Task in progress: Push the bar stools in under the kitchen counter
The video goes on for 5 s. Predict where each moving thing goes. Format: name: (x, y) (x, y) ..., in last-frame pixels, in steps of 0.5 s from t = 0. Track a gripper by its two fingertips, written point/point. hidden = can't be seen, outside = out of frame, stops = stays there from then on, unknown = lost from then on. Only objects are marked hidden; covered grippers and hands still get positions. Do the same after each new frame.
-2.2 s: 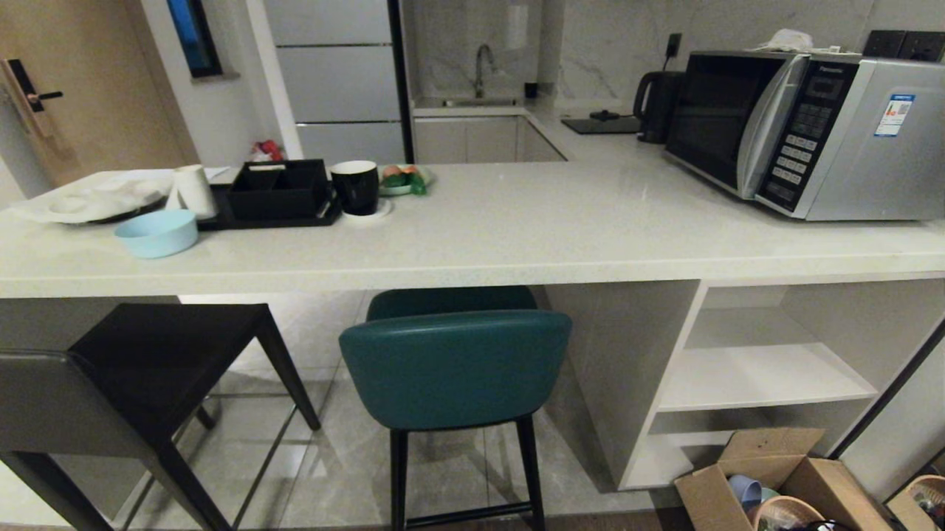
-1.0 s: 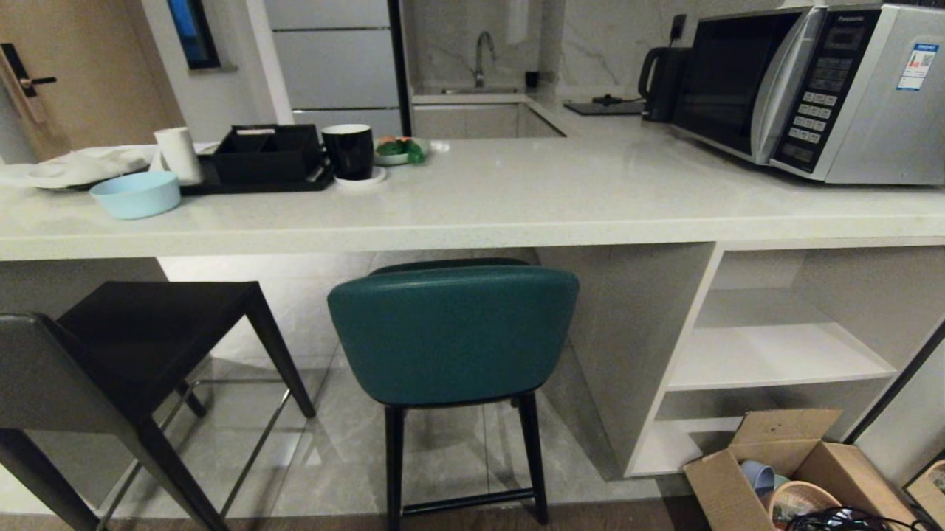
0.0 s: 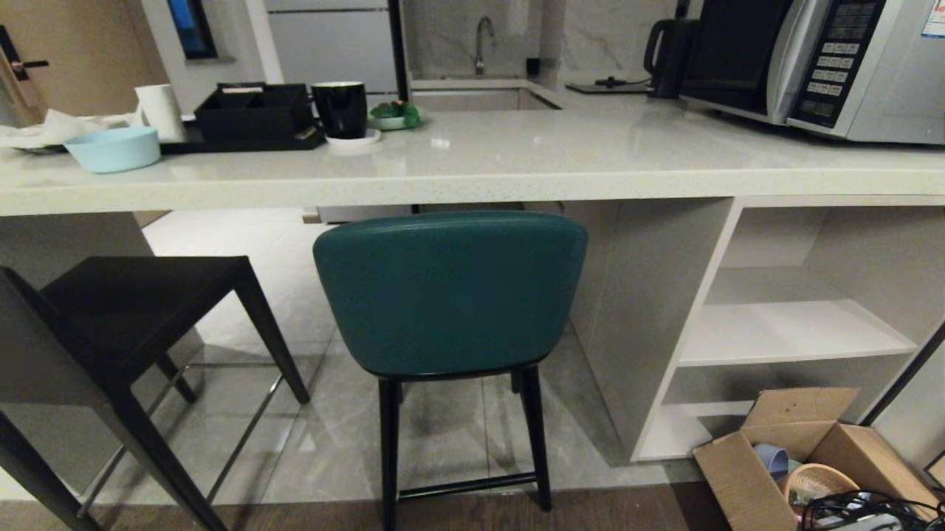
teal bar stool: (453, 332) (453, 334) (449, 358) (447, 372) (446, 386) (444, 395) stops
robot's left gripper: outside outside outside outside outside (101, 449)/(104, 451) (204, 403)/(206, 404) (231, 371)/(234, 371) (259, 355)/(261, 356) (271, 362)/(273, 363) (283, 388)/(285, 388)
robot's right gripper: outside outside outside outside outside (873, 413)/(874, 412) (700, 347)/(701, 347) (642, 328)/(643, 327) (611, 326)/(612, 326) (593, 327)/(594, 327) (592, 334)/(593, 333)

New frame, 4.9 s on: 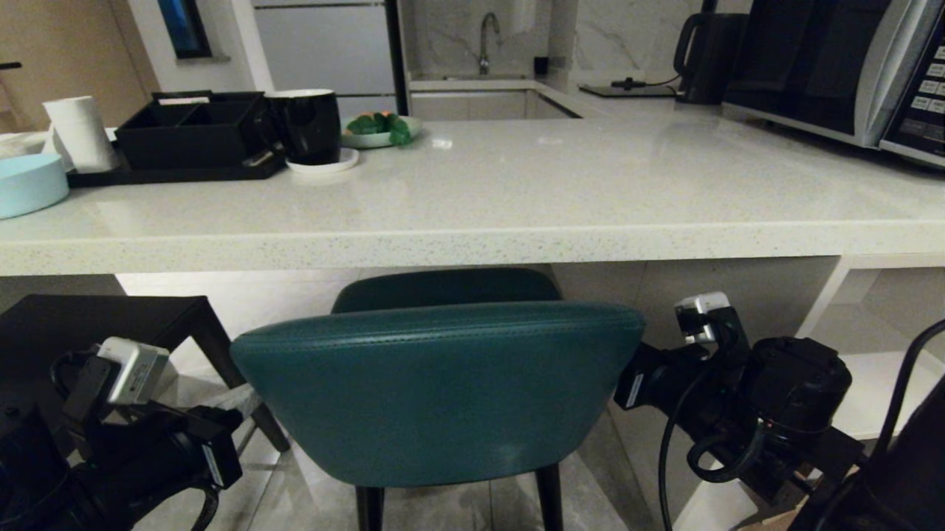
robot's left gripper: (281, 382)/(283, 383) (266, 394)/(268, 394) (270, 397)/(272, 397) (262, 340)/(264, 340) (304, 292)/(306, 292) (310, 314)/(312, 314) (309, 327)/(311, 327) (313, 326)/(314, 326) (313, 320)/(316, 321) (317, 306)/(319, 307) (328, 308)/(330, 308)
robot's right gripper: (592, 331)/(593, 331) (608, 361)/(609, 361) (615, 362)/(616, 362) (614, 320)/(615, 320) (601, 292)/(602, 292) (589, 297)/(590, 297) (601, 301)/(602, 301) (598, 303)/(599, 303) (596, 300)/(597, 300) (590, 307)/(591, 307) (595, 298)/(596, 298)

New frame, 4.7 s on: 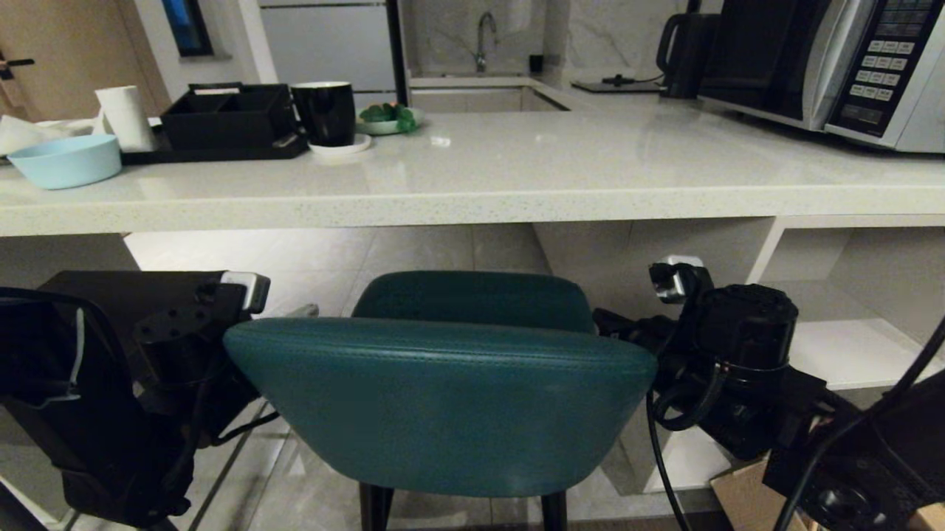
robot's left gripper: (321, 304)/(323, 304) (330, 325)/(332, 326) (328, 350)/(330, 351) (336, 343)/(339, 344) (340, 342)/(342, 343) (343, 343)/(345, 344) (340, 339)/(342, 339) (336, 330)/(338, 331) stops
robot's right gripper: (591, 304)/(593, 304) (596, 295)/(597, 295) (588, 294)/(589, 294) (585, 308)/(586, 308) (583, 309)/(585, 309) (583, 309)/(584, 308) (573, 307)/(574, 307) (571, 313)/(572, 313) (570, 325)/(571, 325) (573, 340)/(574, 340) (570, 341)/(571, 341)

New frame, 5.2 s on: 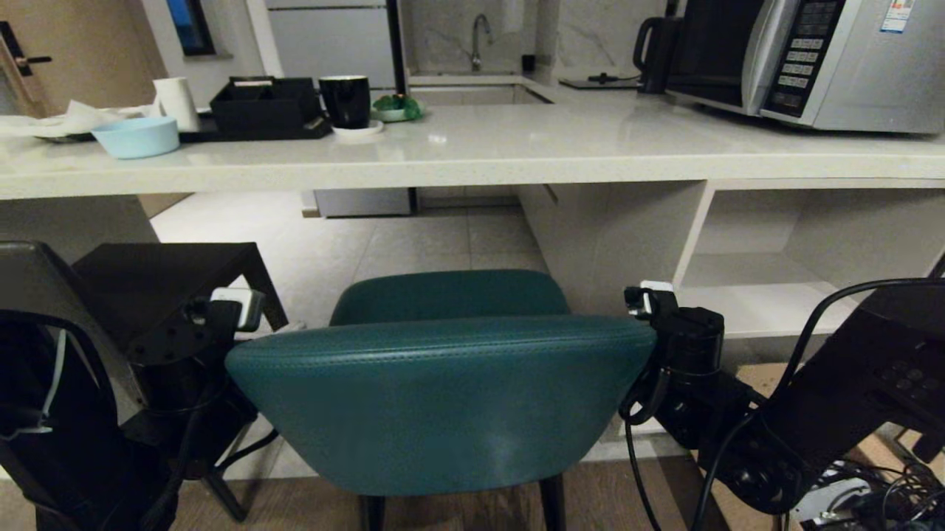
teal bar stool: (446, 398) (447, 395) (442, 400) (439, 409) (439, 420) (439, 420) (439, 420) (439, 421) (444, 416) (458, 404) (471, 396)
robot's left gripper: (331, 326)/(333, 327) (334, 313)/(336, 313) (312, 287)/(315, 287) (299, 303)/(301, 303) (287, 305)/(289, 305) (262, 286)/(265, 285) (251, 299)/(253, 299) (269, 292)/(271, 293) (298, 297)/(301, 297) (342, 280)/(345, 280) (367, 284)/(369, 285)
robot's right gripper: (570, 340)/(571, 340) (572, 335)/(573, 335) (571, 330)/(573, 330) (586, 317)/(587, 317) (603, 313)/(605, 313) (619, 308)/(620, 308) (676, 345)/(678, 345) (661, 352)/(663, 351) (626, 342)/(628, 342) (623, 319)/(624, 319) (615, 316)/(616, 316)

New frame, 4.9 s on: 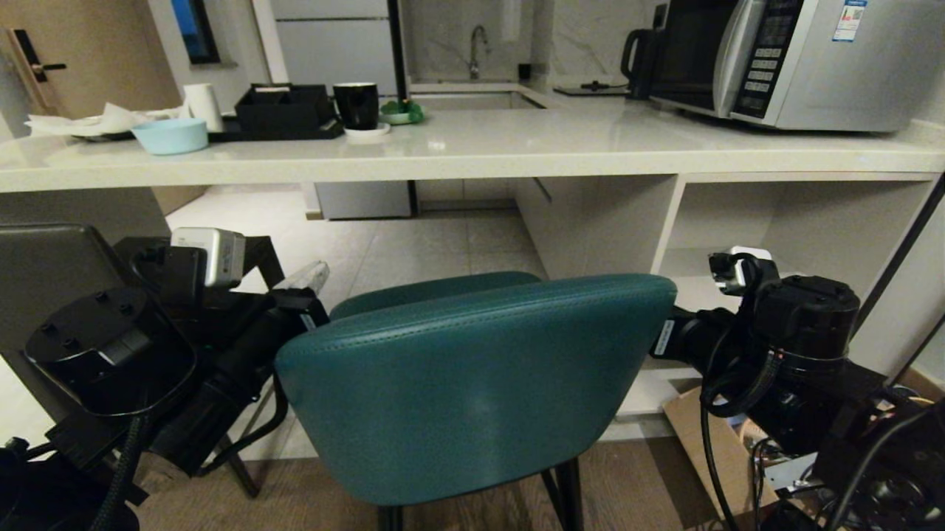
teal bar stool: (471, 395) (471, 397) (471, 398) (467, 401) (467, 401) (467, 399) (466, 381) (465, 370) (466, 370) (472, 367) (478, 364)
robot's left gripper: (362, 278)/(365, 278) (362, 300)/(365, 300) (356, 309)/(359, 310) (324, 306)/(326, 306) (281, 302)/(283, 302) (240, 366)/(242, 367) (232, 337)/(235, 338) (264, 298)/(266, 298) (335, 290)/(338, 291) (357, 280)/(360, 281) (368, 282)/(370, 283)
robot's right gripper: (617, 313)/(618, 313) (620, 330)/(622, 330) (619, 341)/(620, 341) (620, 346)/(621, 346) (644, 354)/(645, 354) (679, 375)/(680, 374) (684, 367)/(685, 367) (644, 320)/(645, 320) (623, 312)/(624, 312) (612, 305)/(613, 305) (610, 300)/(611, 300)

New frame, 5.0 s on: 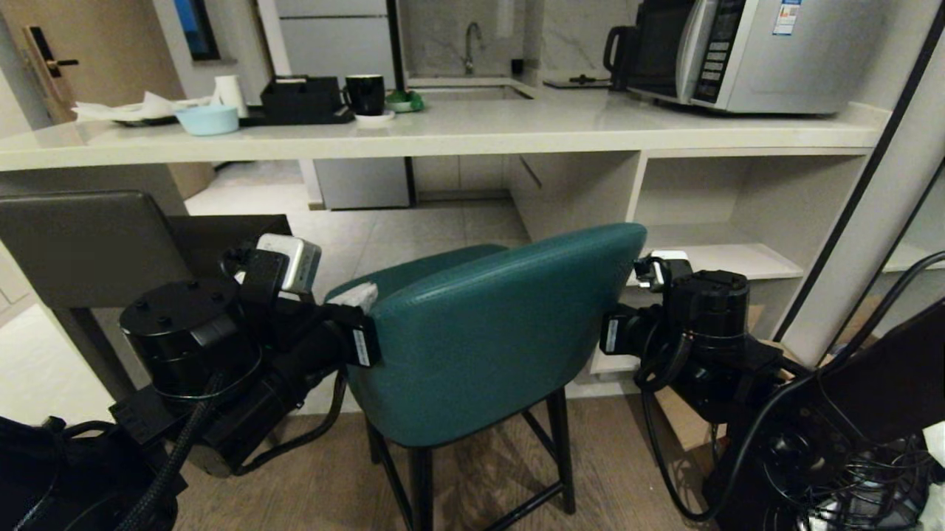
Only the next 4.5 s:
robot's left gripper: (368, 282)/(370, 283) (340, 290)/(343, 290) (202, 258)/(205, 258) outside outside outside (31, 502)/(34, 503) outside outside outside
robot's right gripper: (610, 300)/(611, 300) (624, 305)/(625, 305) (747, 273)/(749, 273) outside outside outside outside outside stops

